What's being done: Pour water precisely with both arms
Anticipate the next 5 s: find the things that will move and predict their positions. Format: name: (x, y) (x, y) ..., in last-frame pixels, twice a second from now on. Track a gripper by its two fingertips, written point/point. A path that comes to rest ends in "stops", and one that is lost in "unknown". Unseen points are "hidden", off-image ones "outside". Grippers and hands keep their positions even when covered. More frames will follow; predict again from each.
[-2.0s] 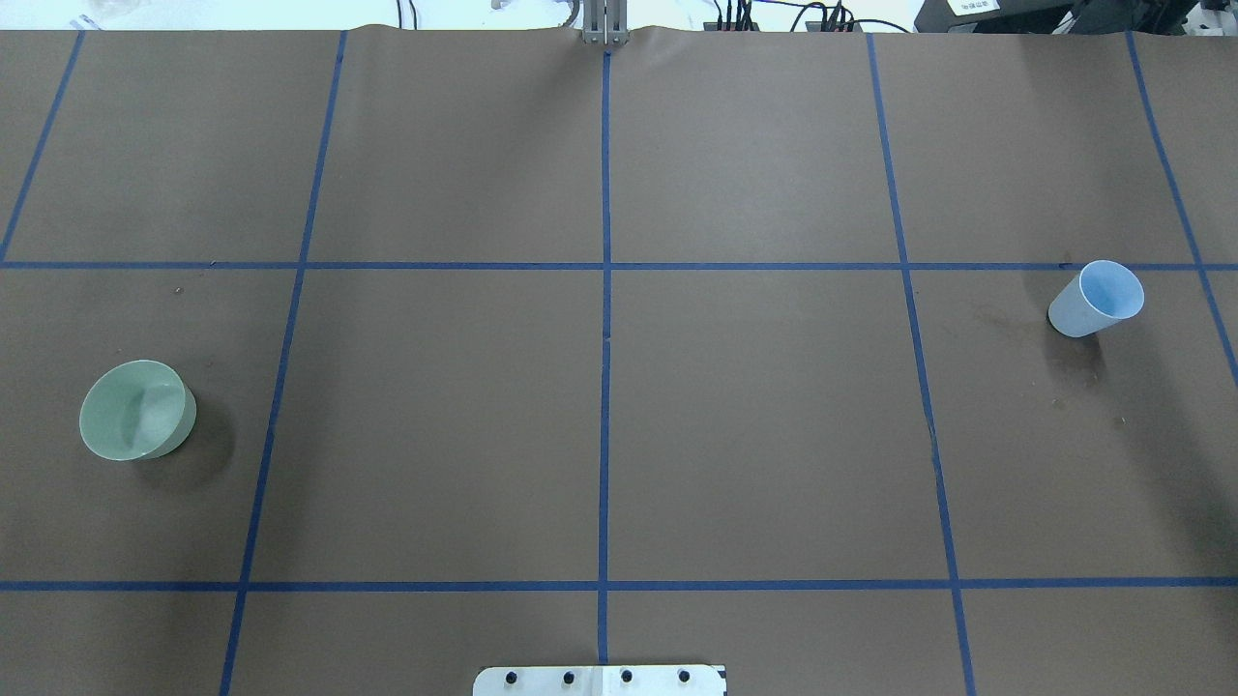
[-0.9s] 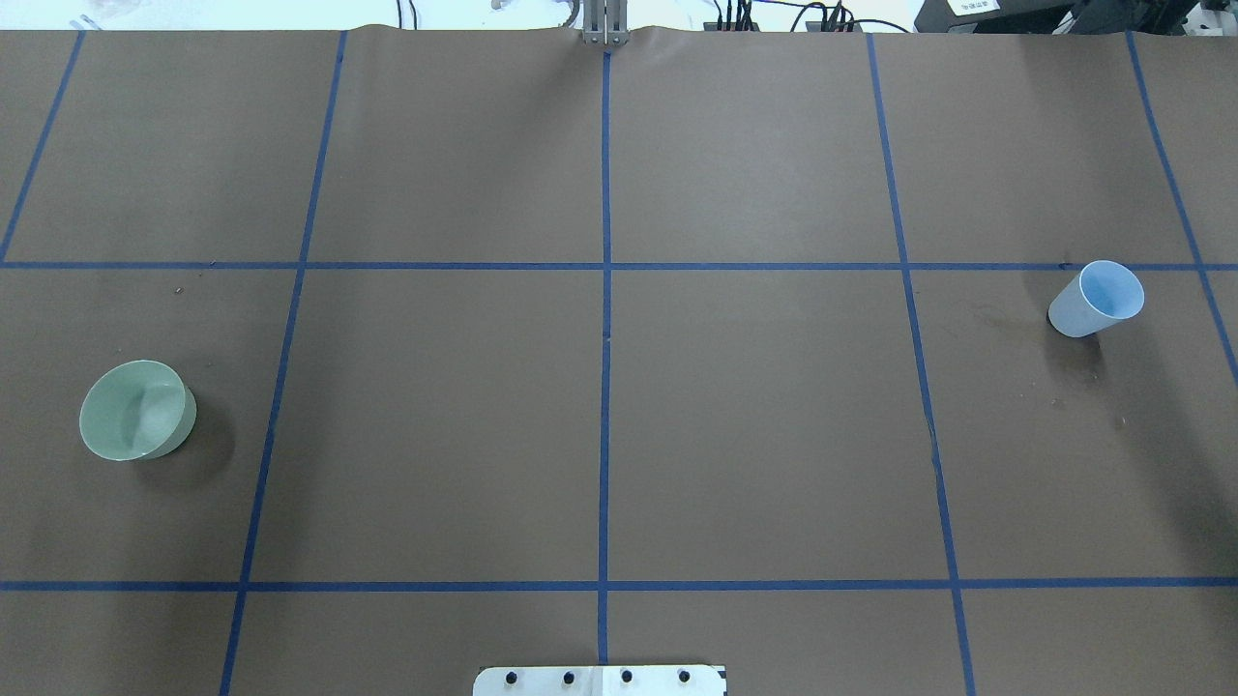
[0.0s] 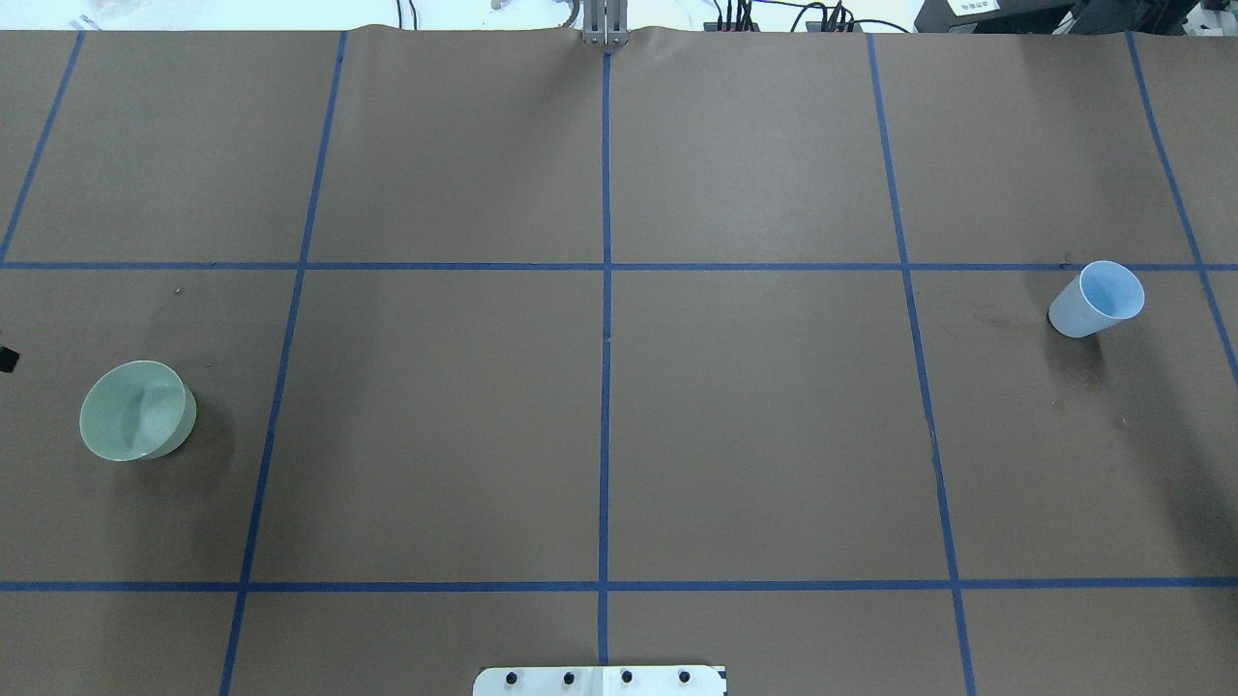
pale green bowl: (137, 410) (137, 410) (137, 410) (140, 409) (173, 389) (307, 339) (471, 336) (600, 341) (614, 341) stops
robot's left gripper: outside/(8, 366) (14, 382)/(82, 391) (55, 393)/(120, 401) (95, 402)/(127, 407) (135, 389)/(137, 389) (257, 338)/(258, 338) (453, 355)/(455, 355) (562, 352)/(563, 351) stops

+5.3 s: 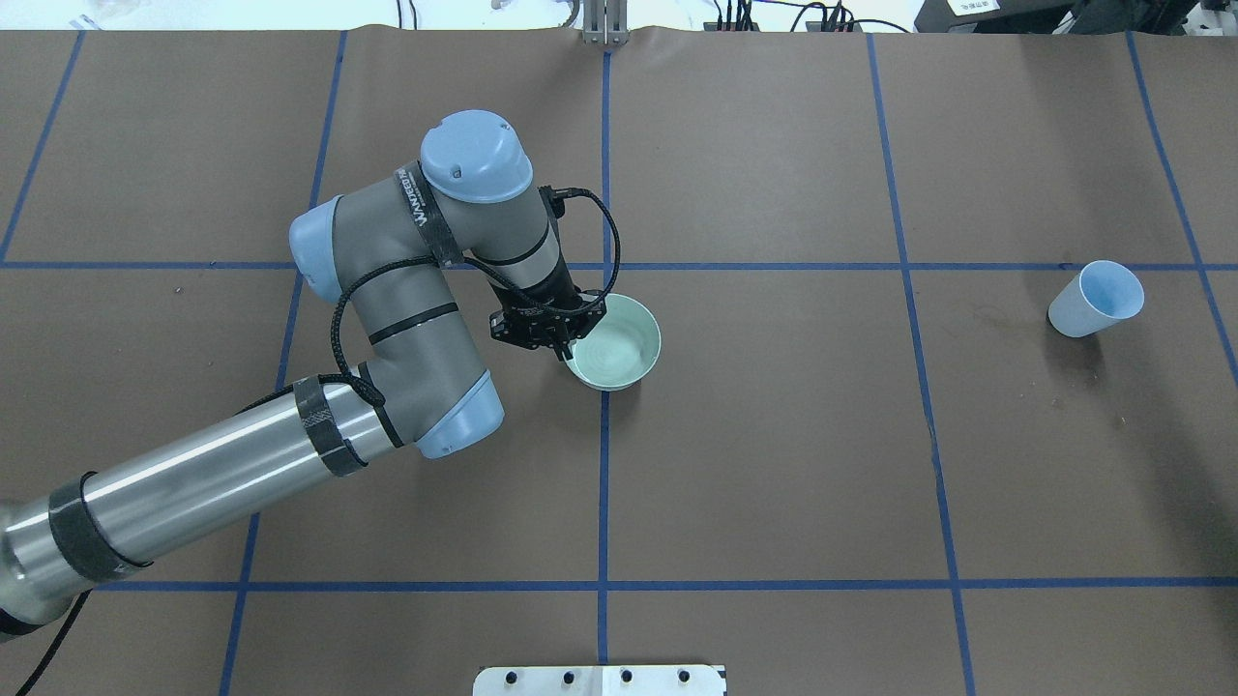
robot's left gripper: (562, 352)/(564, 351) (551, 353)/(583, 346) (492, 305)/(547, 291) (253, 296)/(331, 296) (140, 292)/(215, 308) stops
robot's right gripper: outside outside outside outside outside (1204, 359)/outside (1160, 355)/(1201, 312) (1107, 334)/(1149, 296) (1091, 332)/(1133, 295) (1077, 322)/(1118, 286) (1072, 318)/(1113, 282)

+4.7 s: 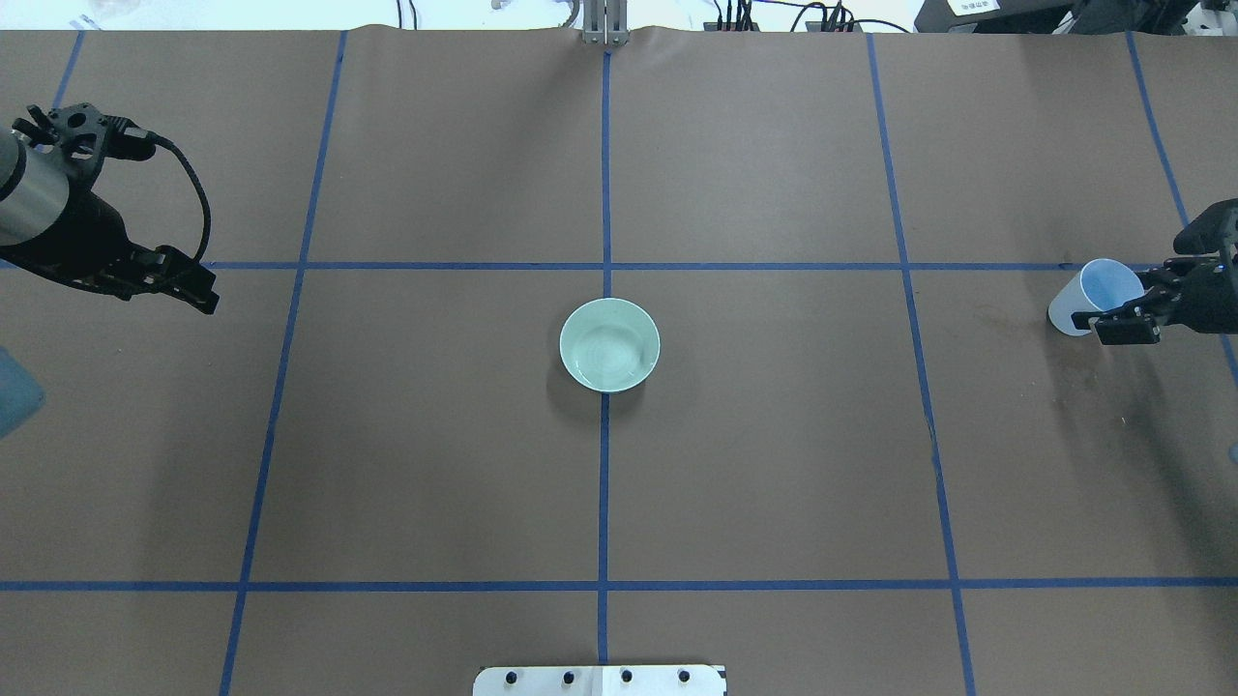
light blue cup: (1097, 298) (1095, 296) (1094, 296) (1085, 287) (1045, 271) (930, 282) (815, 292) (695, 309) (663, 318) (665, 324) (667, 329)
robot's right gripper: (1074, 320)/(1116, 284) (1071, 318)/(1112, 282) (1071, 317)/(1110, 282) (1065, 307)/(1095, 280) (1035, 274)/(1068, 246) (928, 246)/(968, 216) (763, 303)/(805, 266) (681, 354)/(717, 311) (651, 350)/(677, 302) (655, 346)/(672, 296) (659, 349)/(666, 299)

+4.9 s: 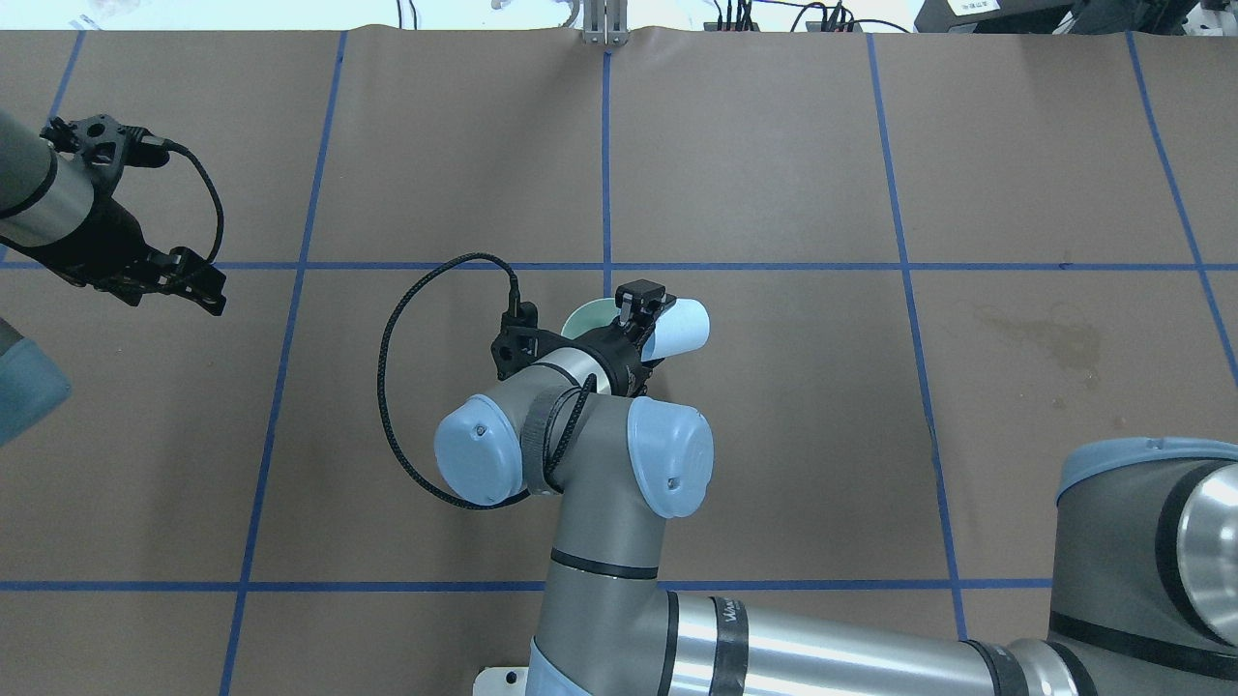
light blue cup: (665, 329) (670, 328) (674, 326) (679, 320) (684, 314) (688, 309) (682, 302) (745, 277) (807, 252) (996, 252) (1104, 267)
robot's right gripper: (658, 349)/(667, 299) (667, 348)/(671, 297) (672, 347)/(672, 296) (681, 342)/(677, 291) (689, 336)/(683, 285) (692, 327)/(682, 275) (679, 322)/(676, 272) (690, 330)/(718, 287) (809, 282)/(868, 254) (968, 267)/(1031, 254) (1069, 276)/(1134, 272)

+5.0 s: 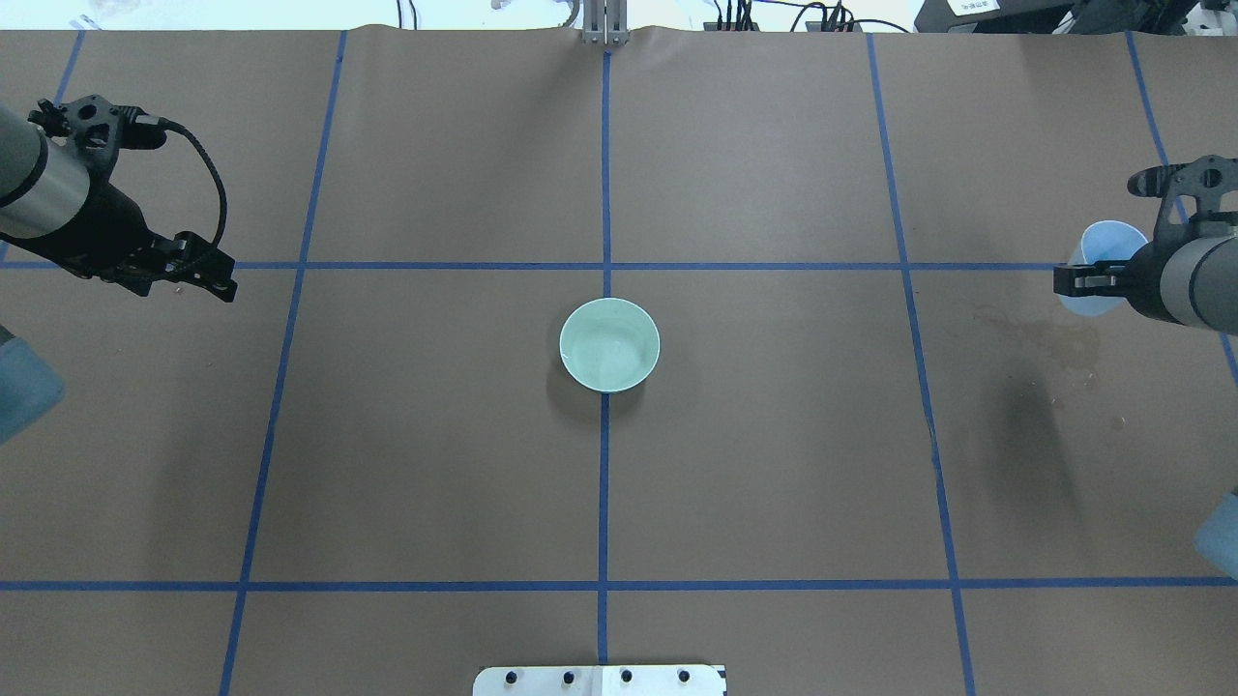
light blue cup: (1105, 267) (1113, 278) (1122, 288) (1116, 305) (1105, 317) (1101, 327) stops
robot's left gripper: (150, 287)/(229, 293) (149, 288)/(228, 294) (148, 289)/(228, 294) (147, 291)/(226, 295) (147, 291)/(226, 296) (150, 290)/(229, 294) (156, 287)/(235, 290) (162, 286)/(242, 288) (263, 307)/(342, 304) (444, 336)/(519, 326) (522, 362)/(591, 351)
robot's right gripper: (1069, 276)/(1134, 272) (1084, 282)/(1141, 285) (1091, 292)/(1147, 296) (1086, 308)/(1142, 310) (1068, 322)/(1128, 323) (1064, 327)/(1136, 328) (1065, 327)/(1139, 328) (1076, 325)/(1150, 326) (1108, 309)/(1185, 311) (1214, 270)/outside outside

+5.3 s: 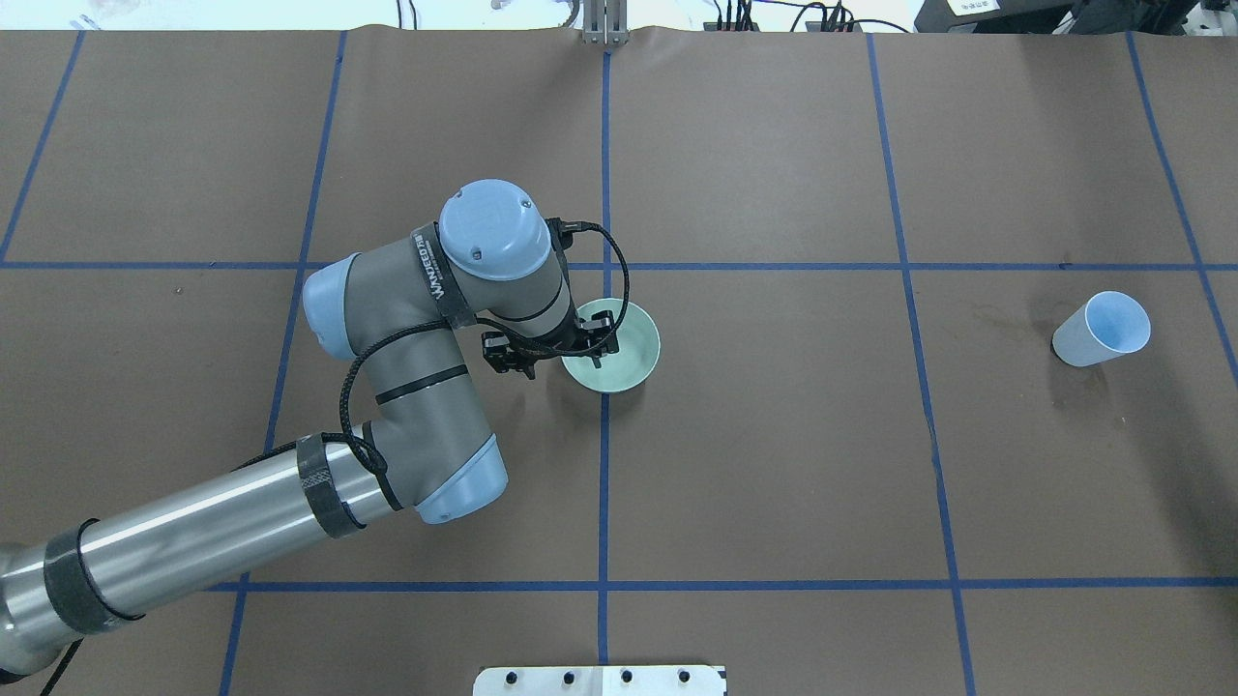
pale green bowl: (609, 344) (596, 327) (578, 304) (433, 319) (234, 342) (144, 349) (112, 348) stops
robot's left gripper: (529, 368)/(594, 357) (557, 363)/(575, 360) (540, 313)/(541, 313) (334, 332)/(336, 332) (151, 348)/(152, 349) (85, 344)/(86, 344) (70, 346)/(72, 346) (28, 326)/(65, 326) outside/(25, 275) outside outside

